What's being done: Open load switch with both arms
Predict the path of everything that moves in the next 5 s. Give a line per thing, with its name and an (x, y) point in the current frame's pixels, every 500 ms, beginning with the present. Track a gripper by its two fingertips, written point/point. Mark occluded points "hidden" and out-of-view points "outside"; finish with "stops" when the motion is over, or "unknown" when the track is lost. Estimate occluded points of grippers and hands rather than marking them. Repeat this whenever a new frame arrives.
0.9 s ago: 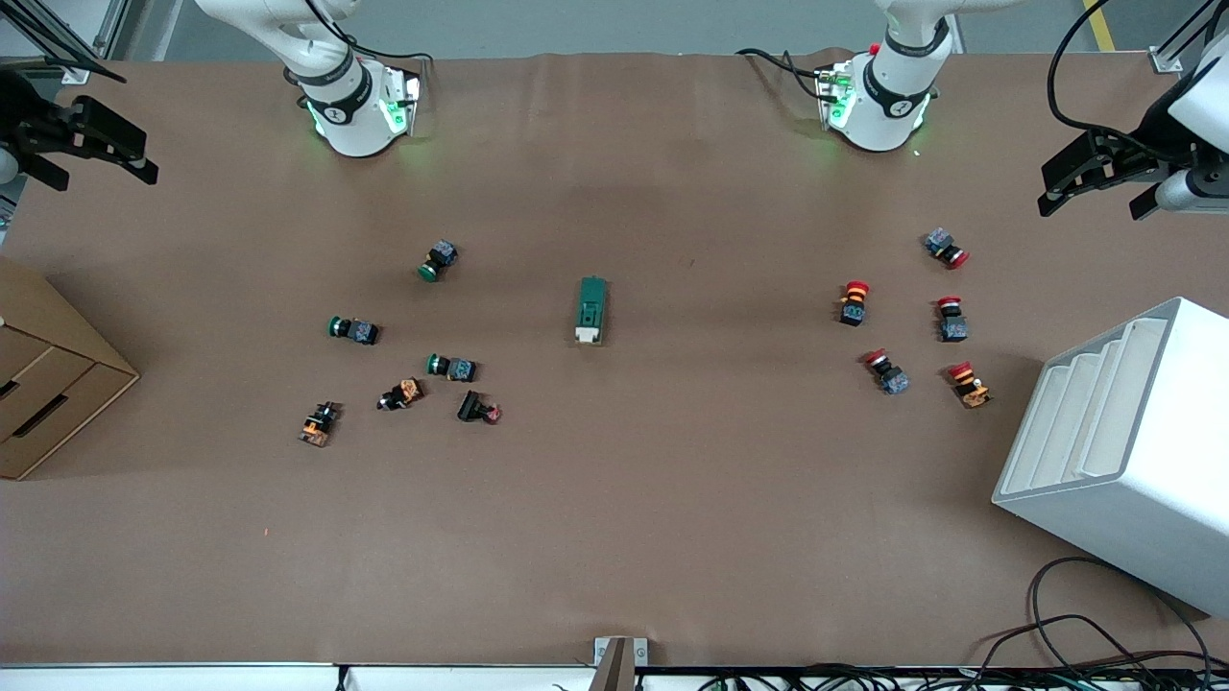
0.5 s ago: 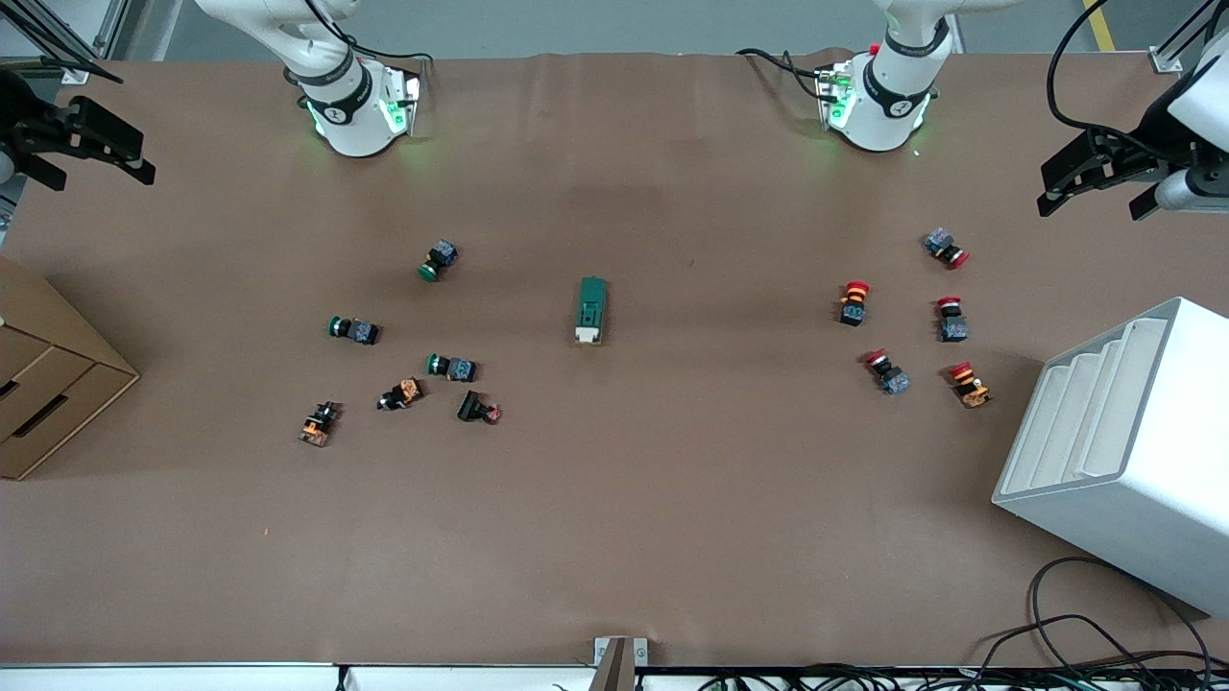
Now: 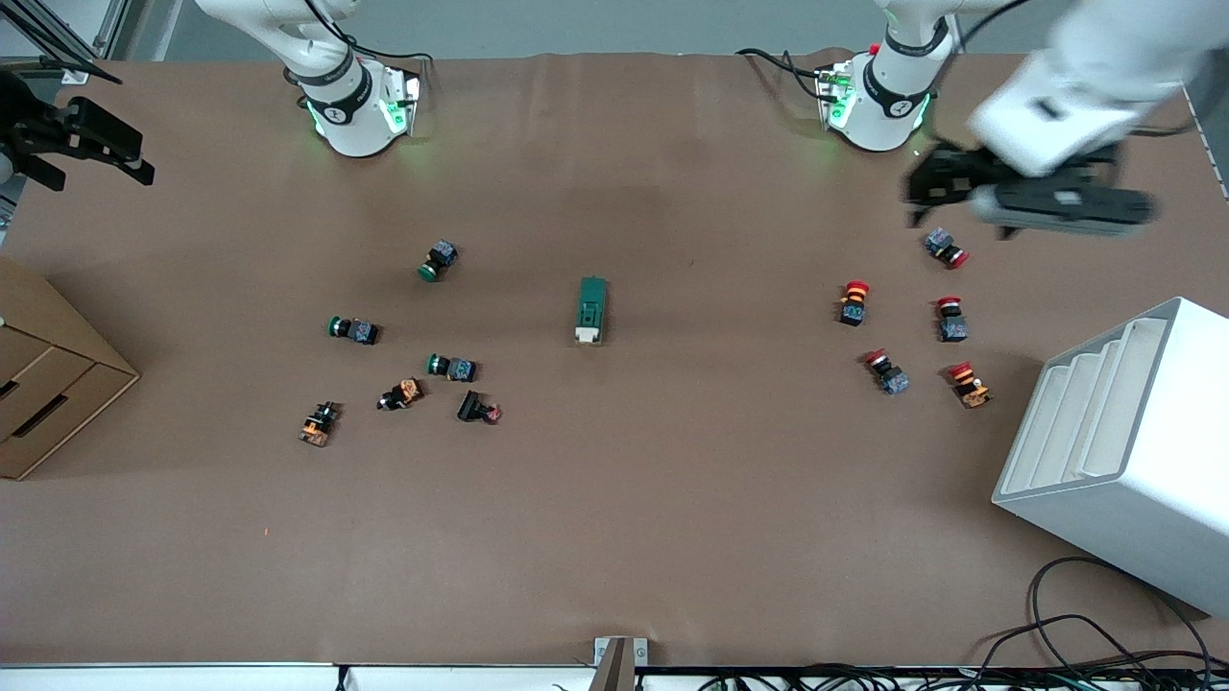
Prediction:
robot's left gripper: (918, 222)/(1001, 232) (657, 229)/(725, 221) (563, 237)/(617, 224) (556, 270)/(603, 264) (565, 282)/(610, 283) stops
robot's right gripper: (68, 184)/(151, 178) (65, 194)/(146, 191) (129, 291)/(197, 292) (236, 303)/(295, 327) (384, 308)/(429, 346) (509, 300)/(531, 347) (561, 309)/(573, 357) (580, 294)/(593, 341) (579, 278)/(594, 326) (572, 264)/(591, 311) (572, 246)/(593, 292)

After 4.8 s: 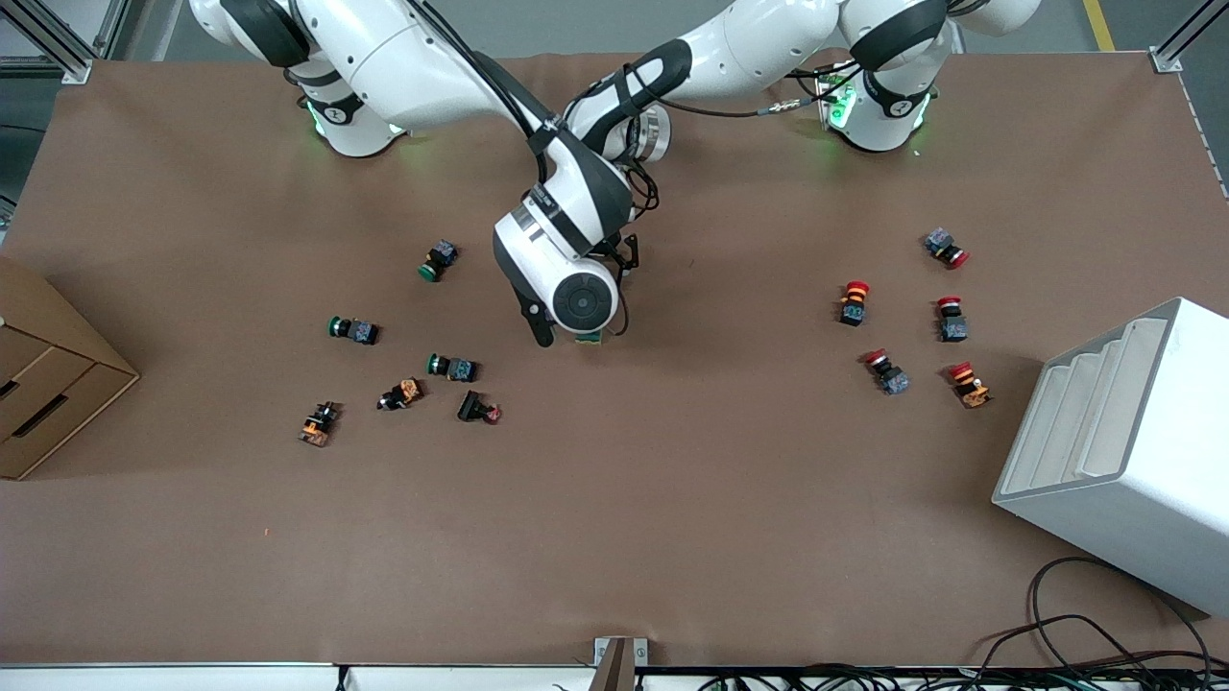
robot's left gripper: (571, 285)/(616, 289) (571, 285)/(617, 289) (571, 285)/(617, 290) (572, 287)/(617, 291) (573, 289)/(618, 292) (553, 303)/(601, 298) (586, 334)/(650, 321) (771, 357)/(847, 343) (1007, 288)/(1096, 289) (1038, 202)/(1124, 210) (1015, 175)/(1099, 183)
robot's right gripper: (572, 252)/(593, 298) (572, 239)/(594, 284) (569, 237)/(591, 280) (563, 243)/(587, 286) (463, 300)/(505, 340) (251, 356)/(312, 372) (149, 359)/(219, 361) (80, 325)/(157, 329) (93, 300)/(171, 301) (113, 287)/(189, 286) (79, 247)/(158, 248)

